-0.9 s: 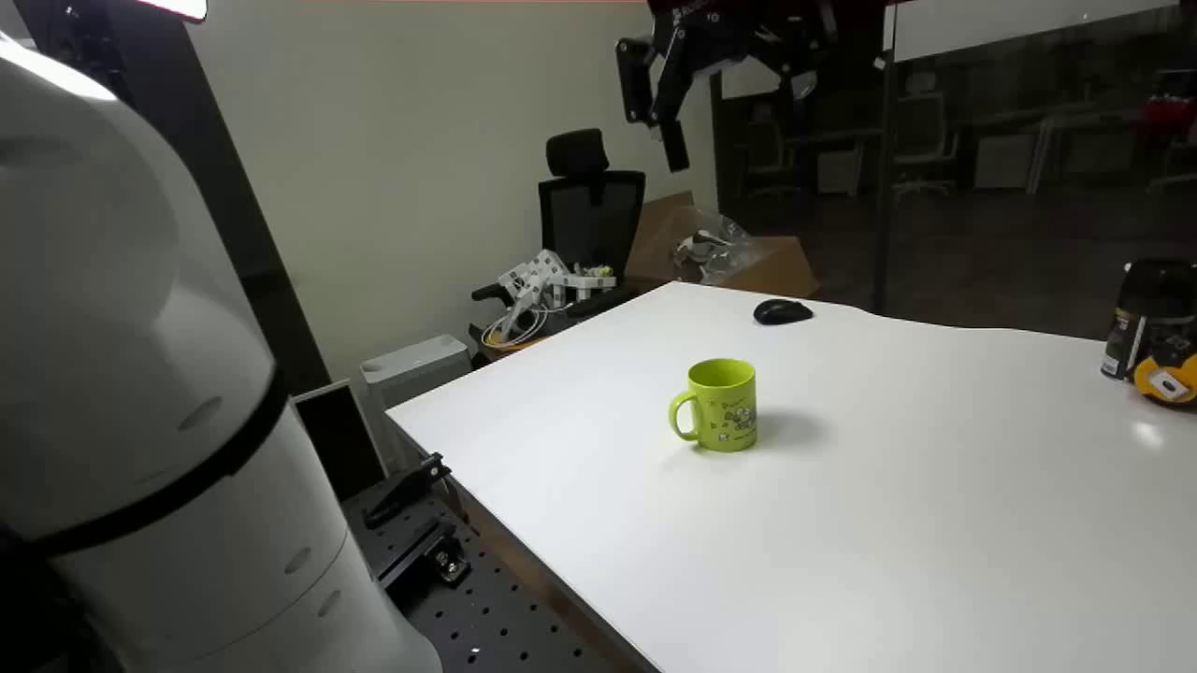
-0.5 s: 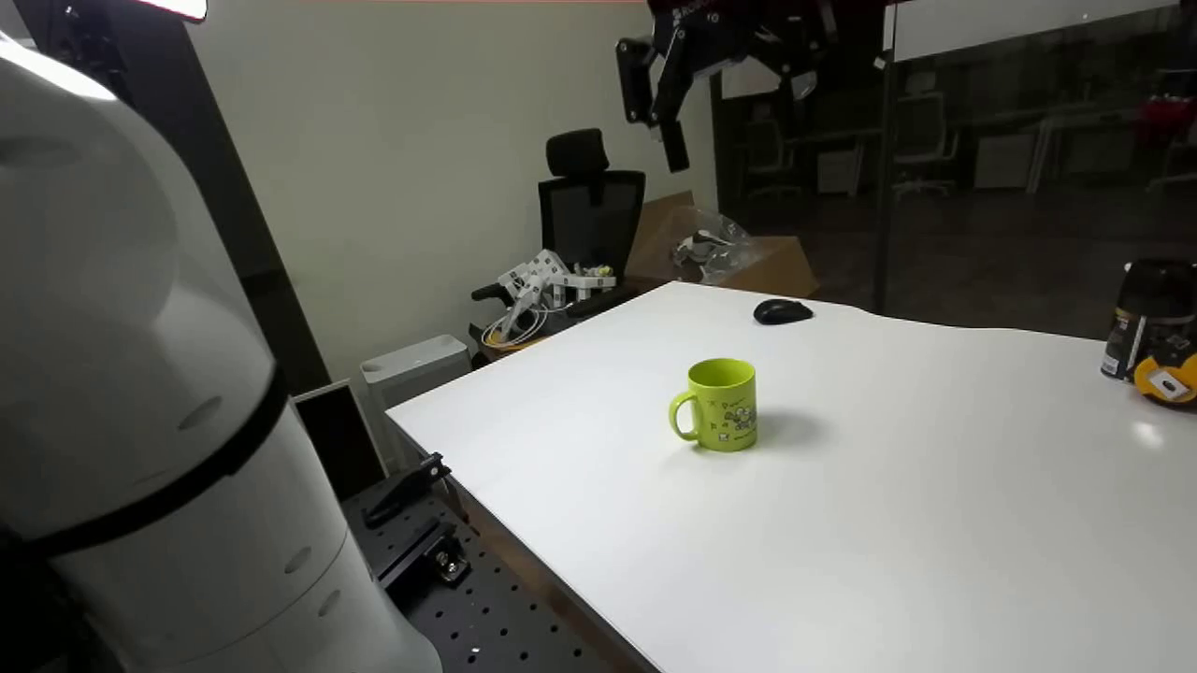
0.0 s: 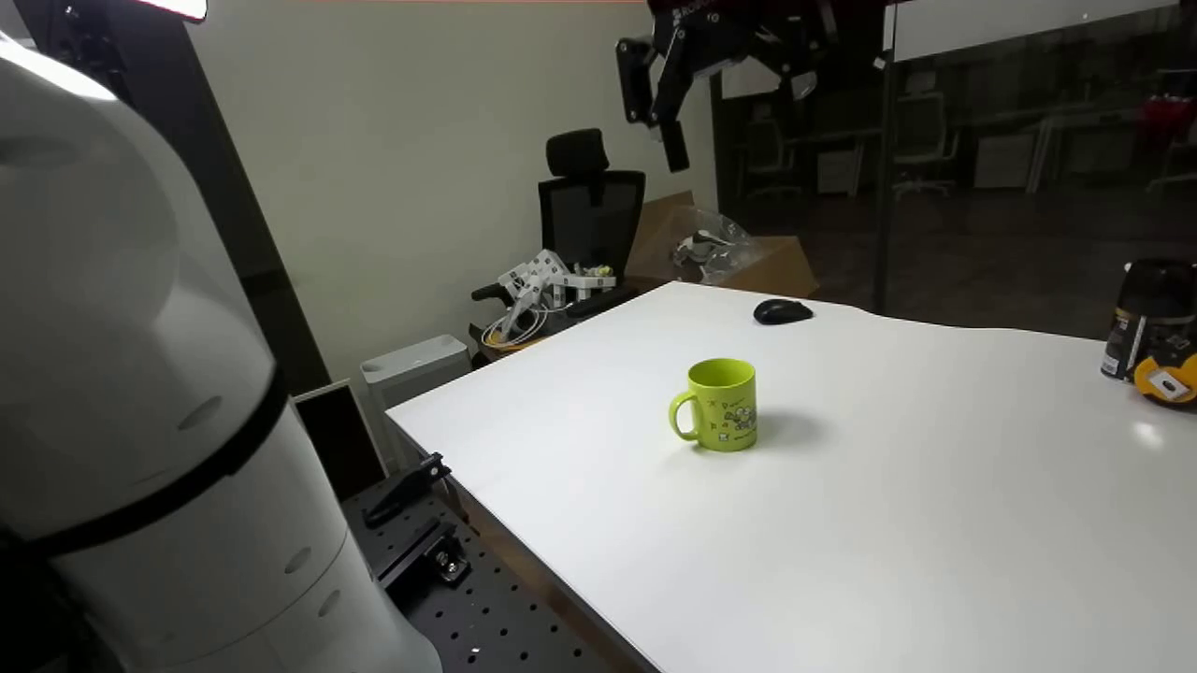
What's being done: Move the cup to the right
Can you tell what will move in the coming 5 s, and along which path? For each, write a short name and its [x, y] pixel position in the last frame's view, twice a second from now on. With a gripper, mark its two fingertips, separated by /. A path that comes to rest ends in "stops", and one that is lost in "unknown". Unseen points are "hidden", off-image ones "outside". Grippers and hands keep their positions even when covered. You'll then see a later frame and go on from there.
gripper: [796, 136]/[689, 167] [828, 119]/[728, 150] [834, 255]/[753, 250] [832, 325]/[758, 314] [826, 333]/[752, 320] [795, 372]/[727, 358] [791, 386]/[725, 373] [792, 394]/[727, 381] [775, 400]/[744, 394] [758, 396]/[751, 394] [758, 396]/[751, 394]

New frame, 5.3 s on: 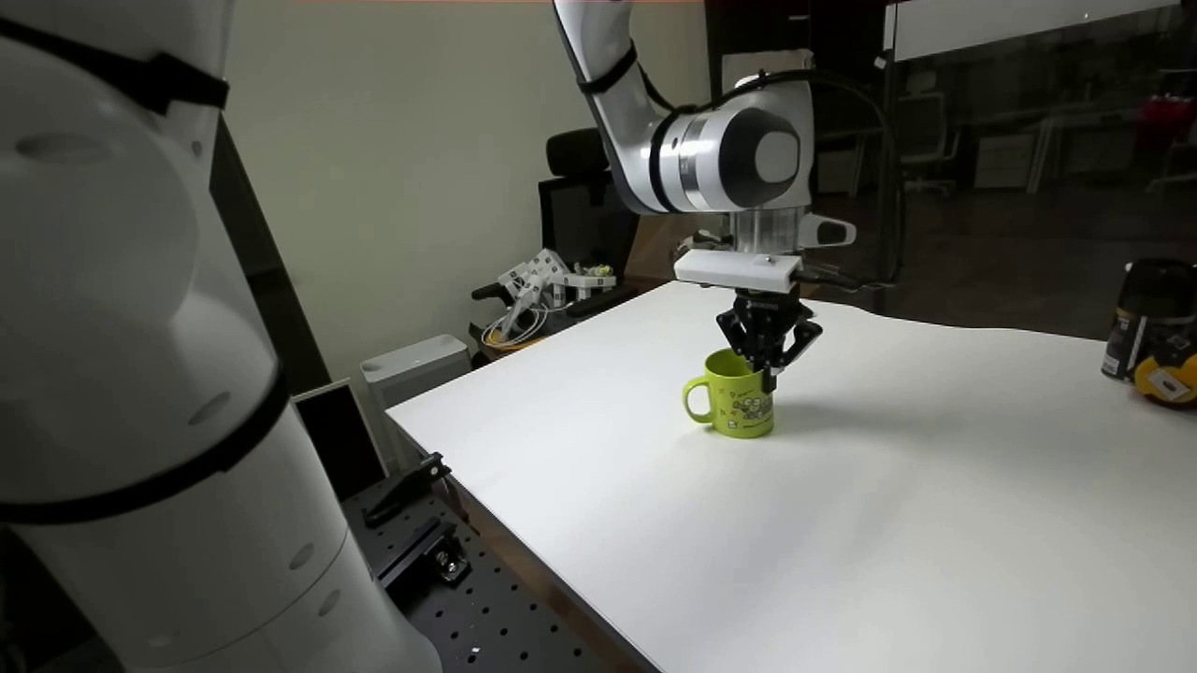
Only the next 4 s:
lime green mug: [735, 393] [803, 381] [879, 380] [893, 380] stops
gripper: [769, 389]/[763, 387] [835, 380]/[829, 377] [904, 382]/[899, 379] [907, 384]/[905, 380] [904, 386]/[903, 382] [906, 380]/[905, 377] [911, 378]/[906, 358] [912, 356]/[903, 321] [901, 330]/[891, 295]

